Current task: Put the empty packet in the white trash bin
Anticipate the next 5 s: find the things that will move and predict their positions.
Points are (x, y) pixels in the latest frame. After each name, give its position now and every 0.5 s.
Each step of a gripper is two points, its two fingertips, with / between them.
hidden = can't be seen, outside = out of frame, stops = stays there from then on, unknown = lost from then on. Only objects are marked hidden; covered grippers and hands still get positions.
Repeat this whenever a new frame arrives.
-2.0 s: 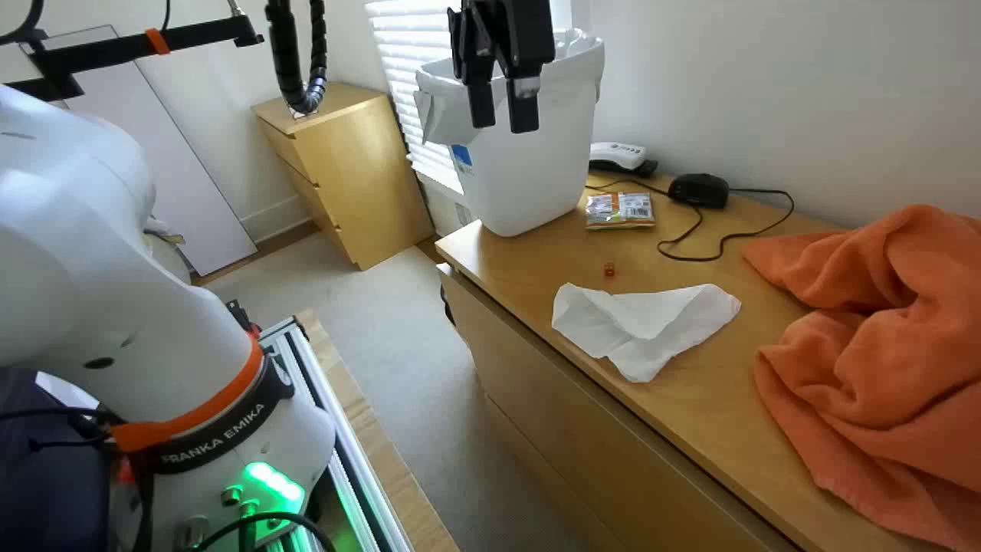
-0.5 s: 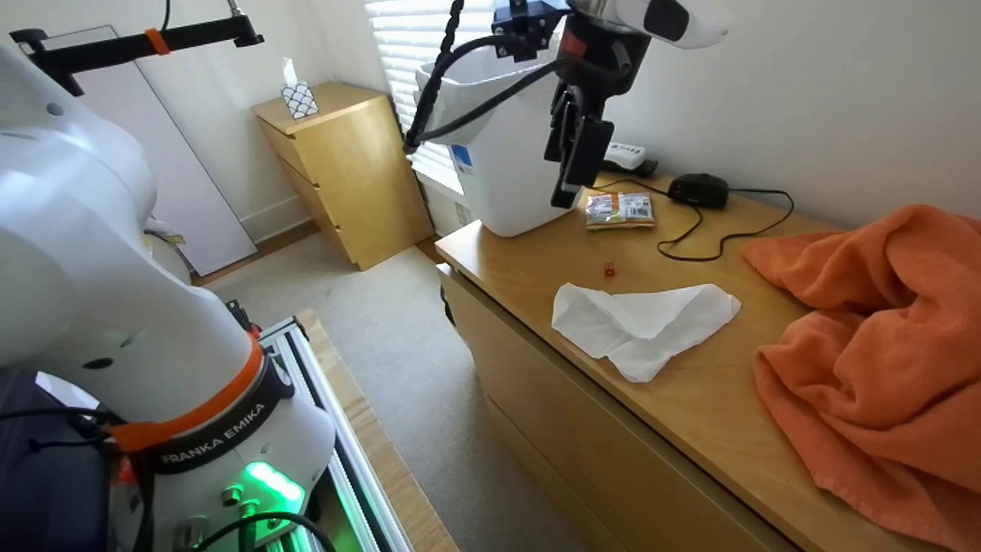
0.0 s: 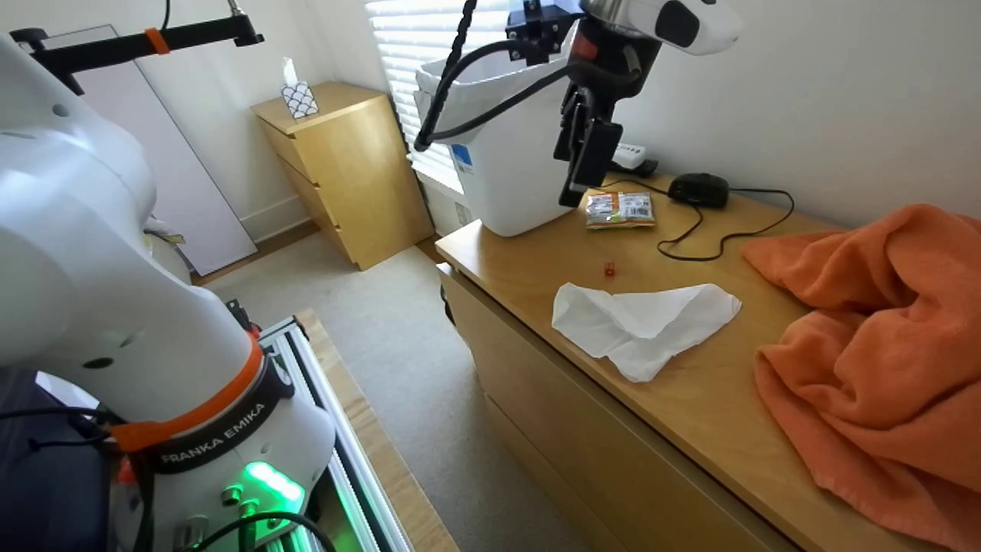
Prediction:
gripper: (569, 206)/(561, 163) (583, 214)/(587, 171) (618, 222)/(627, 180) (630, 224)/(637, 182) (632, 226)/(639, 184) (636, 228)/(640, 187) (640, 229)/(643, 203) (643, 233)/(645, 212) (636, 238)/(641, 199) (632, 229)/(635, 212) (646, 223)/(646, 223)

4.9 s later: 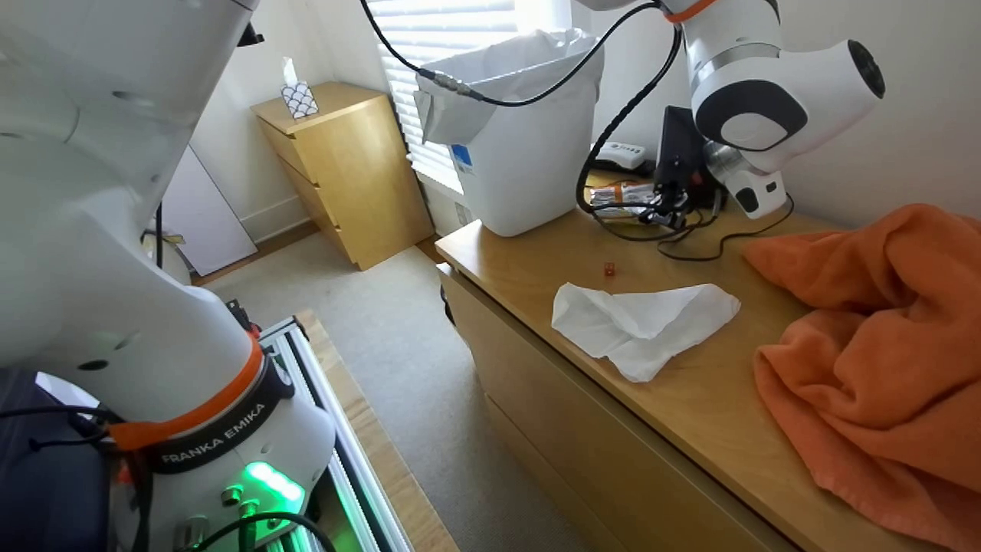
silver and orange packet: (624, 201) (653, 201) (668, 186) (686, 152) (703, 119) (701, 84) (659, 46) (618, 8) hidden hidden hidden
gripper: (643, 223)/(643, 222) (681, 220)/(681, 219) (692, 204)/(692, 203) (701, 201)/(701, 200) (754, 150)/(754, 149) (736, 73)/(736, 72) outside outside outside outside outside

